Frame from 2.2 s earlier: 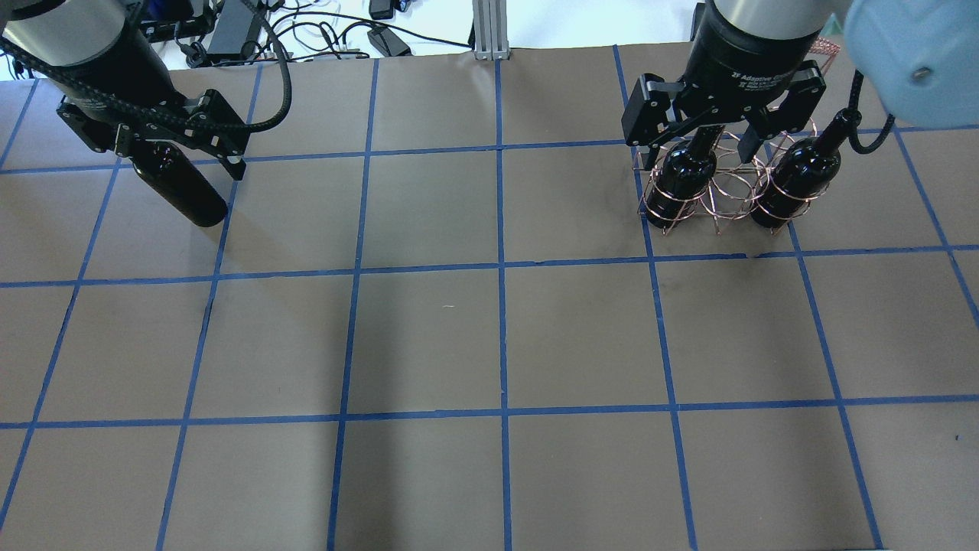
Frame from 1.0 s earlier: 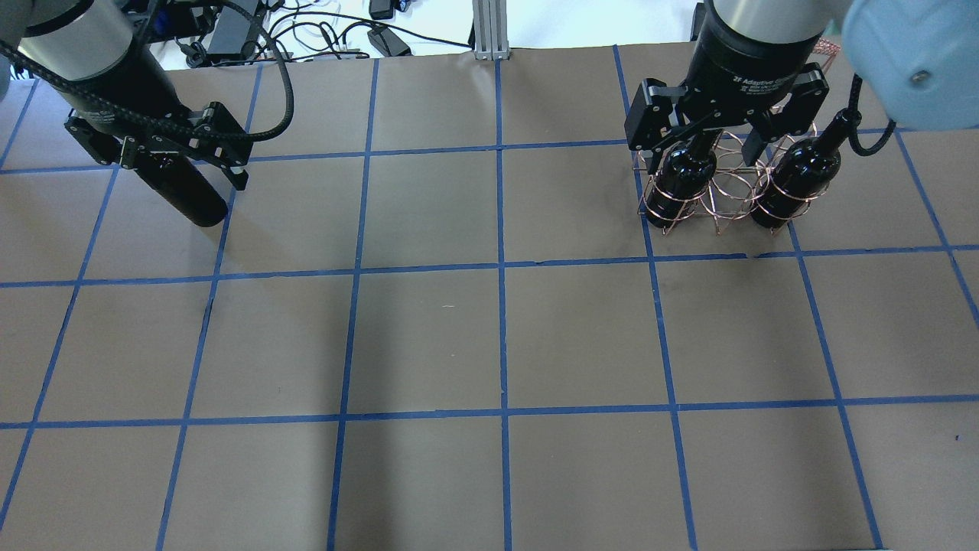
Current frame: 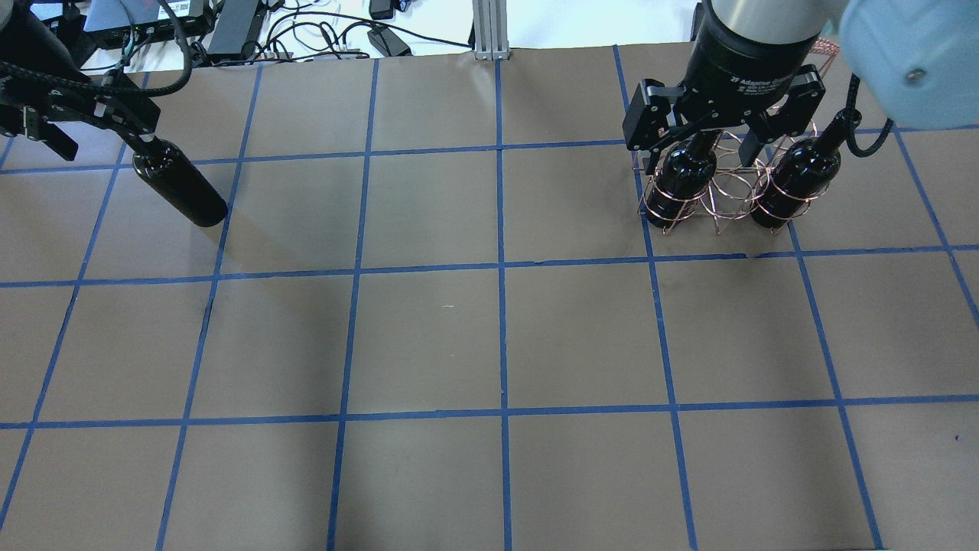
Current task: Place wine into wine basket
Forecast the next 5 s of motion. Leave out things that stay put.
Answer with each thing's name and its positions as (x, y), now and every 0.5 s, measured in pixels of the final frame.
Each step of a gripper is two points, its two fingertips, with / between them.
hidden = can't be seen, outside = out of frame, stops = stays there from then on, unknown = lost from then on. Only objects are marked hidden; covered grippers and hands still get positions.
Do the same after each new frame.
dark wine bottle: (176, 178) (176, 178) (176, 178) (176, 178) (176, 178) (176, 178) (176, 178) (175, 180) (179, 167) (212, 149) (302, 174)
robot's left gripper: (78, 154)/(156, 152) (65, 107)/(137, 103) (83, 100)/(145, 93) (89, 115)/(148, 111) (102, 128)/(159, 123) (111, 136)/(158, 132) (115, 139)/(152, 136) (125, 144)/(145, 143) (124, 134)/(144, 133) (164, 111)/(186, 109) (259, 135)/(282, 131)

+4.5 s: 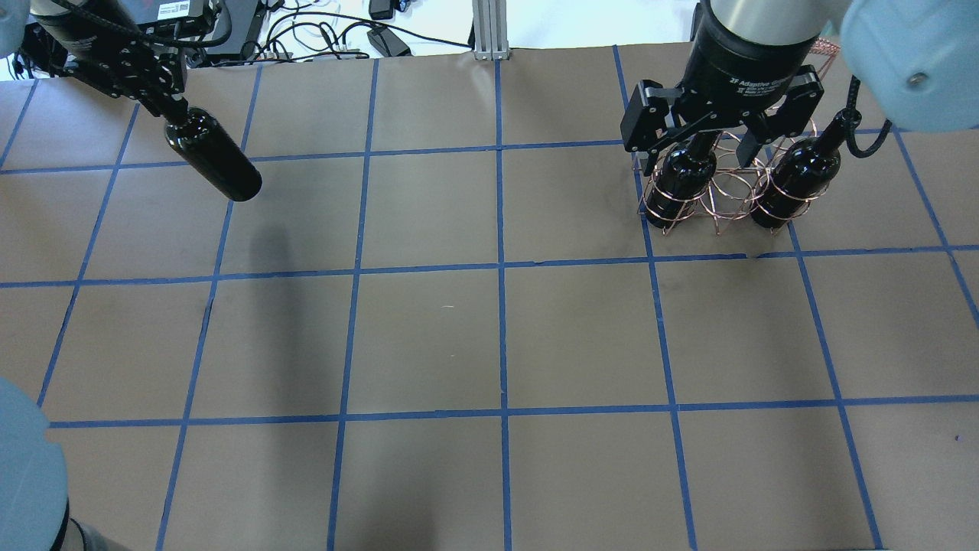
dark wine bottle: (210, 148) (300, 173) (349, 210) (393, 249) (438, 287) (455, 301) (463, 304) stops
robot's left gripper: (161, 111)/(183, 109) (256, 133)/(279, 130) (337, 186)/(360, 183) (399, 227)/(423, 224) (421, 261)/(445, 258) (435, 270)/(459, 268) (441, 274)/(465, 271) (444, 273)/(468, 271) (438, 271)/(475, 268) (385, 216)/(460, 203) (261, 157)/(336, 139)
robot's right gripper: (649, 167)/(738, 160) (650, 168)/(739, 161) (650, 168)/(739, 161) (650, 169)/(739, 163) (650, 169)/(740, 162) (651, 170)/(740, 163) (650, 170)/(739, 163) (650, 170)/(739, 163) (650, 172)/(738, 165) (652, 171)/(740, 163) (637, 177)/(721, 171)

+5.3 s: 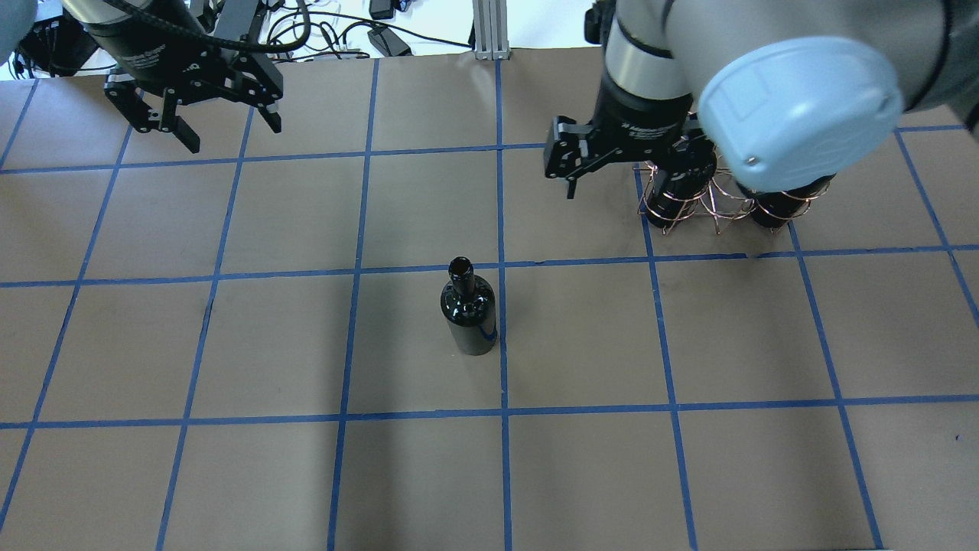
dark wine bottle: (468, 309) (468, 309) (468, 309) (468, 309) (471, 303) (480, 285) (568, 248) (701, 222) (774, 176) (777, 125) (766, 121)
robot's left gripper: (202, 147)/(276, 129) (164, 164)/(239, 143) (174, 188)/(249, 168) (172, 201)/(247, 187) (170, 201)/(245, 188) (168, 199)/(243, 185) (170, 187)/(247, 174) (205, 181)/(285, 177) (214, 179)/(295, 178) stops
robot's right gripper: (575, 190)/(656, 188) (455, 238)/(531, 242) (423, 260)/(494, 263) (434, 269)/(493, 268) (454, 271)/(478, 270) (466, 248)/(491, 248) (556, 203)/(582, 202) (706, 165)/(733, 162) (795, 112)/(824, 108) (798, 52)/(826, 47) (786, 49)/(812, 44)

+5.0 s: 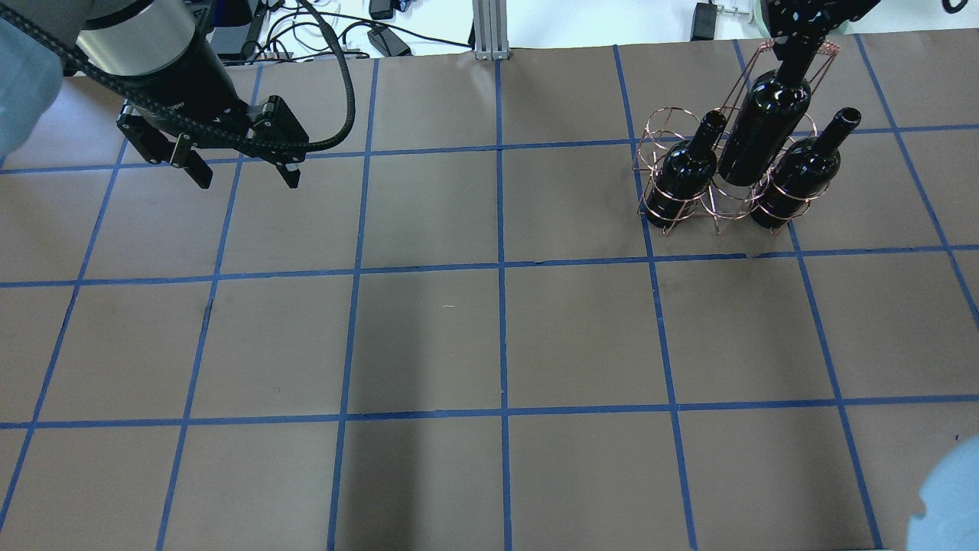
dark wine bottle: (765, 121) (761, 129) (758, 138) (749, 154) (739, 170) stops
robot's right gripper: (785, 50)/(811, 45) (782, 55)/(807, 49) (778, 62)/(803, 57) (764, 89)/(787, 84) (750, 118)/(771, 113) (755, 124)/(769, 120) (763, 104)/(815, 91) (765, 147)/(830, 138) (684, 193)/(775, 184) (668, 143)/(756, 135) (670, 137)/(759, 129)

